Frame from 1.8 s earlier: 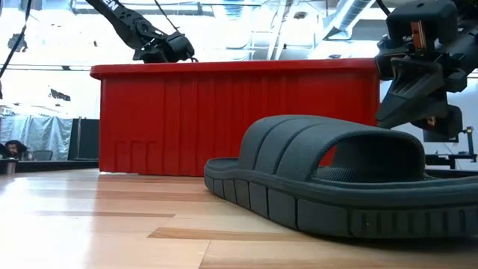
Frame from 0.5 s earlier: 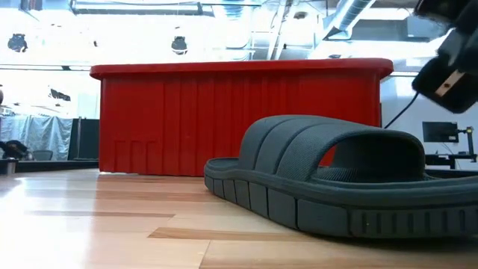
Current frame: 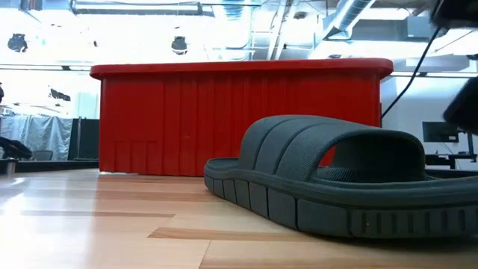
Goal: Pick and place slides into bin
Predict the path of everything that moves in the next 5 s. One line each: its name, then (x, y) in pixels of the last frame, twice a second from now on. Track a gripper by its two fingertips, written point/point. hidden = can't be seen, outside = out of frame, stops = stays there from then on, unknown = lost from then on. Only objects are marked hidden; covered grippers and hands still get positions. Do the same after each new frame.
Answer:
dark gray slide sandal: (345, 180) (344, 180) (325, 178) (271, 175) (244, 173) (239, 173) (236, 171) (267, 192) stops
robot's right gripper: outside outside (361, 184)/(363, 190) (429, 181)/(430, 181) (403, 167)/(407, 167) (351, 142)/(352, 142) (375, 173)/(375, 173) (333, 140)/(333, 140) (226, 15)/(228, 18) (343, 26)/(355, 62) (366, 95)/(372, 101)

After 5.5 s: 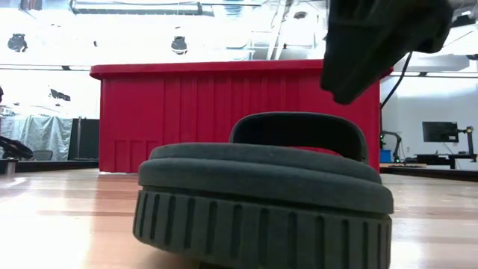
dark gray slide sandal: (267, 192) (276, 193) (285, 194) (293, 193) (294, 189) (301, 187) (313, 170) (320, 135) (300, 89) (273, 41) (248, 20)
robot's right gripper: (332, 92)/(341, 103) (321, 107)/(329, 114) (319, 163)/(327, 163) (327, 149)/(328, 149) (367, 82)/(368, 86) (371, 145)/(388, 142) (328, 152)/(348, 146) (337, 154)/(338, 154) (337, 122)/(337, 122) (300, 63)/(300, 63) (262, 16)/(262, 16)

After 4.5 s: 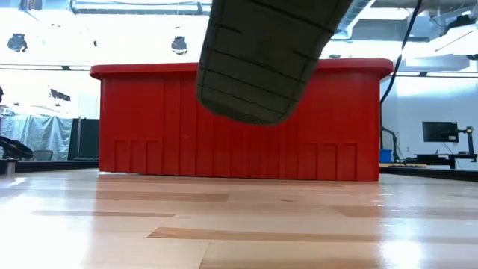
dark gray slide sandal: (273, 41) (248, 20) (228, 7) (229, 26) (231, 44) (232, 59) hidden hidden hidden hidden hidden
robot's right gripper: (300, 63)/(300, 63) (262, 16)/(262, 16) (245, 8)/(245, 8) (232, 29)/(232, 29) (236, 51)/(236, 51) (239, 74)/(239, 74) (234, 103)/(234, 103) (237, 107)/(237, 107) (234, 107)/(237, 107) (228, 104)/(236, 105) (227, 104)/(234, 104)

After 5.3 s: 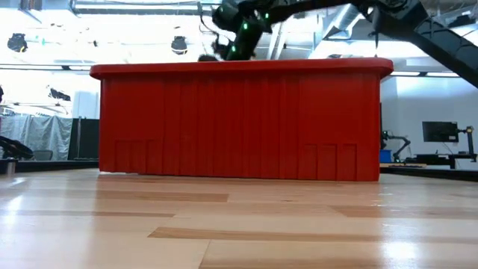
red plastic bin: (240, 120) (240, 120) (240, 120) (240, 120) (240, 120) (240, 120) (240, 120) (243, 120) (247, 120) (250, 120) (252, 121)
robot's left gripper: outside outside (99, 3)/outside outside (77, 2)/outside (102, 13)/(97, 1) (110, 21)/(104, 8) (111, 25)/(104, 14) (115, 35)/(106, 22) (110, 30)/(99, 17) (108, 29)/(97, 15)
robot's right gripper: (217, 95)/(223, 96) (206, 24)/(211, 27) outside outside outside outside outside outside outside outside outside/(394, 2)

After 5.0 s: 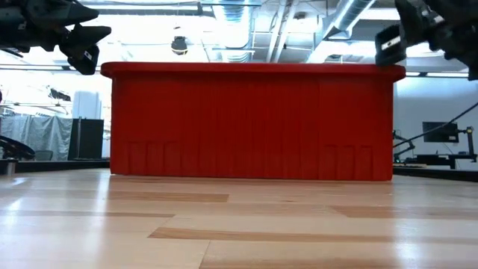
robot's left gripper: (108, 29)/(97, 15) (104, 28)/(91, 15) (106, 58)/(96, 49) (103, 73)/(92, 64) (96, 89)/(85, 82) stops
robot's right gripper: outside/(394, 2) (426, 9)/(408, 19) (423, 29)/(406, 40) (424, 38)/(407, 49) stops

